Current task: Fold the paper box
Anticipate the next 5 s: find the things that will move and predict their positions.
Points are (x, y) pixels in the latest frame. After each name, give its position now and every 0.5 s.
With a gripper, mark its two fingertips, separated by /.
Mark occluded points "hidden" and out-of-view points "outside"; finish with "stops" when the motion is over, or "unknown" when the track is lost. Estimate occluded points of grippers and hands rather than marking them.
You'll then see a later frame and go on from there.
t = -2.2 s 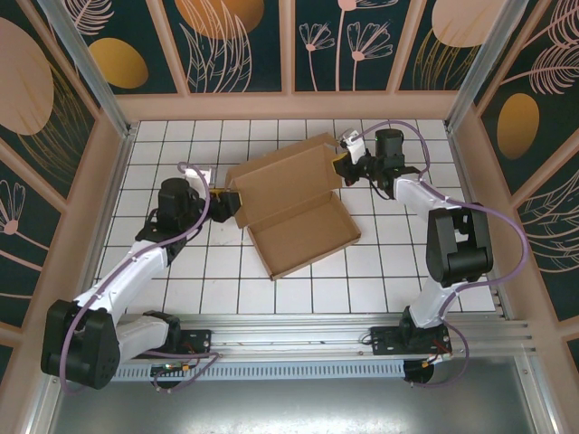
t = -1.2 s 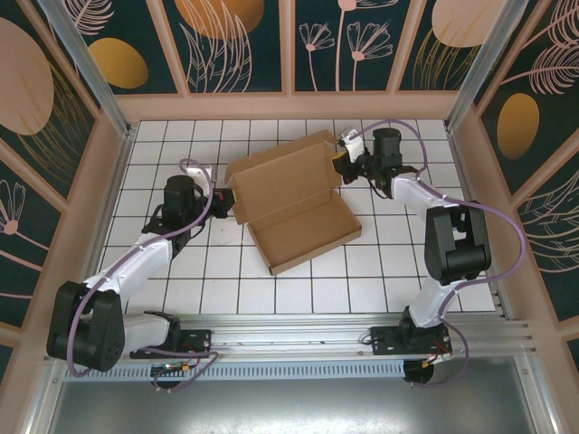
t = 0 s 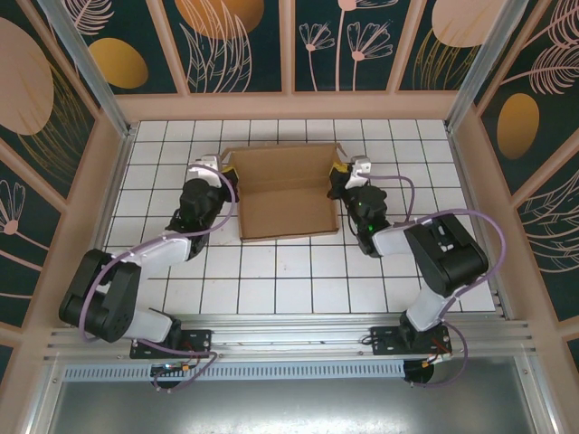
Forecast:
brown cardboard box: (285, 192) (287, 203) (283, 207) (280, 212) (278, 216) (276, 217) (275, 217) (276, 216) stops
robot's left gripper: (230, 167)/(231, 167) (232, 180)/(233, 180) (232, 183)/(233, 183) (230, 193)/(232, 193) (228, 203)/(230, 203) (225, 204)/(226, 204) (226, 202)/(227, 202) (228, 199)/(229, 199) (230, 198)/(231, 198) (231, 198)/(231, 197) (232, 202)/(235, 202)
robot's right gripper: (337, 163)/(337, 163) (335, 174)/(335, 174) (332, 181)/(332, 181) (326, 190)/(330, 190) (323, 205)/(330, 204) (322, 210)/(335, 206) (357, 197)/(361, 196) (357, 142)/(366, 151) (329, 170)/(339, 182) (318, 177)/(328, 189) (319, 188)/(329, 198)

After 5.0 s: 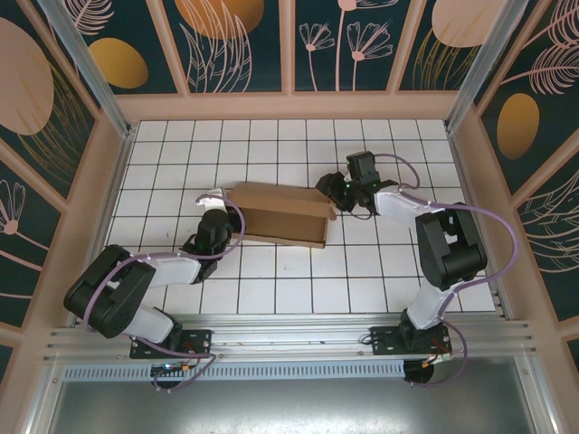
robot's left gripper: (232, 202)/(235, 202) (216, 210)/(228, 206) (189, 216)/(202, 211) (217, 177)/(240, 174) (238, 194)/(254, 192) (232, 204)/(247, 200) (228, 201)/(248, 198) (228, 211)/(246, 208) (236, 213)/(241, 212) (223, 205)/(239, 201) (235, 207)/(242, 205)
robot's right gripper: (319, 188)/(329, 198) (323, 189)/(334, 198) (326, 188)/(338, 195) (323, 189)/(335, 192) (320, 190)/(333, 191) (321, 186)/(335, 187) (325, 194)/(340, 199) (322, 206)/(336, 210) (322, 205)/(333, 208) (323, 202)/(334, 203) (321, 200)/(332, 201)

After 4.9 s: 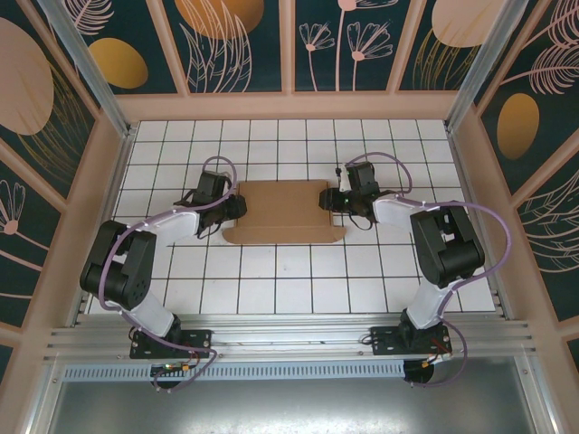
robot's left gripper: (233, 207)/(242, 205) (237, 206)/(242, 205) (237, 204)/(242, 203) (238, 201)/(242, 201) (238, 200)/(240, 199) (242, 184)/(246, 182) (263, 205)/(266, 203) (263, 204)/(265, 203) (262, 203)/(266, 201) (228, 175)/(240, 173) (230, 195)/(242, 193)
robot's right gripper: (322, 200)/(332, 201) (331, 200)/(346, 203) (294, 218)/(307, 200) (283, 232)/(285, 210) (285, 223)/(285, 215) (284, 221)/(284, 215) (283, 222)/(284, 214) (302, 178)/(310, 173) (330, 190)/(346, 195) stops

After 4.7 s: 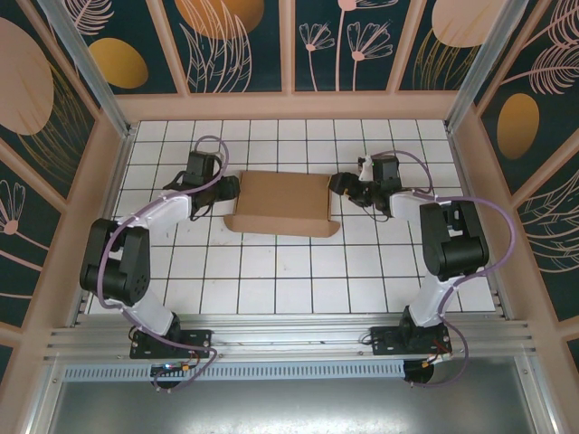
robot's left gripper: (221, 187)/(235, 185) (234, 193)/(241, 191) (233, 190)/(234, 190) (233, 190)/(233, 190) (232, 189)/(232, 189) (230, 189)/(230, 189) (229, 189)/(229, 189) (216, 196)/(223, 192) (257, 197)/(271, 209) (261, 205)/(271, 221) (264, 201)/(274, 217)
robot's right gripper: (329, 184)/(343, 191) (328, 186)/(341, 195) (323, 184)/(333, 197) (313, 186)/(326, 197) (314, 186)/(325, 198) (318, 189)/(332, 202) (305, 184)/(310, 197) (315, 188)/(318, 197) (318, 190)/(322, 198) (318, 195)/(321, 203) (320, 197)/(322, 206)

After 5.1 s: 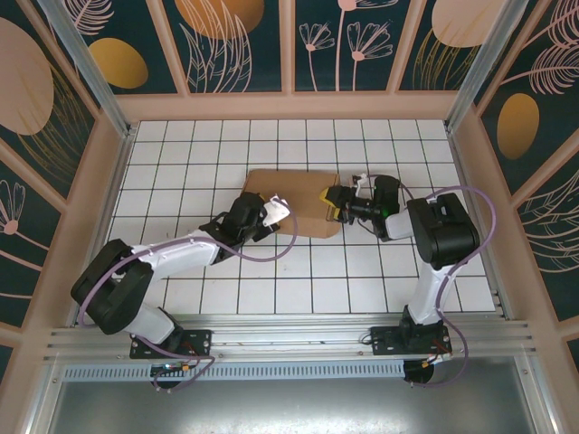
brown cardboard box: (290, 203) (290, 200) (291, 197) (289, 200) (288, 203) (289, 195) (290, 189) (289, 204) (287, 218) (289, 223) (295, 220)
robot's left gripper: (263, 201)/(274, 218) (270, 206)/(279, 222) (268, 200)/(278, 215) (272, 207)/(281, 225) (272, 204)/(280, 226) (272, 191)/(277, 207) (273, 187)/(276, 197) (267, 184)/(271, 198) (266, 214)/(270, 230) (269, 220)/(272, 236) (279, 215)/(282, 231)
robot's right gripper: (320, 196)/(322, 205) (319, 196)/(322, 205) (322, 196)/(324, 207) (322, 198)/(323, 209) (323, 197)/(323, 209) (325, 194)/(323, 206) (328, 189)/(325, 202) (349, 161)/(363, 178) (366, 171)/(384, 184) (343, 175)/(362, 183) (339, 179)/(357, 187)

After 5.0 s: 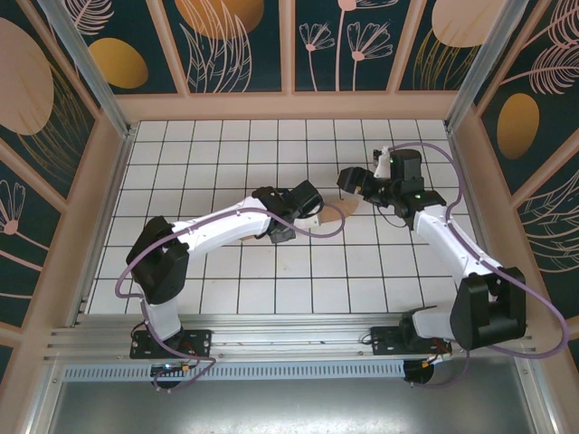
brown cardboard box: (295, 220) (291, 229) (289, 233) (288, 231) (290, 227) stops
robot's left gripper: (279, 215)/(282, 231) (273, 222)/(276, 239) (271, 224)/(273, 243) (274, 211)/(277, 239) (275, 196)/(281, 230) (270, 189)/(278, 223) (260, 159)/(291, 185) (282, 169)/(282, 169) (279, 176)/(279, 176) (274, 189)/(275, 188) (274, 196)/(274, 196)
robot's right gripper: (339, 179)/(357, 187) (315, 176)/(320, 177) (292, 226)/(294, 226) (293, 226)/(295, 226) (299, 208)/(304, 208) (297, 209)/(302, 209) (305, 188)/(308, 187) (316, 176)/(316, 176) (312, 185)/(312, 185) (311, 187)/(311, 187) (296, 197)/(314, 186)

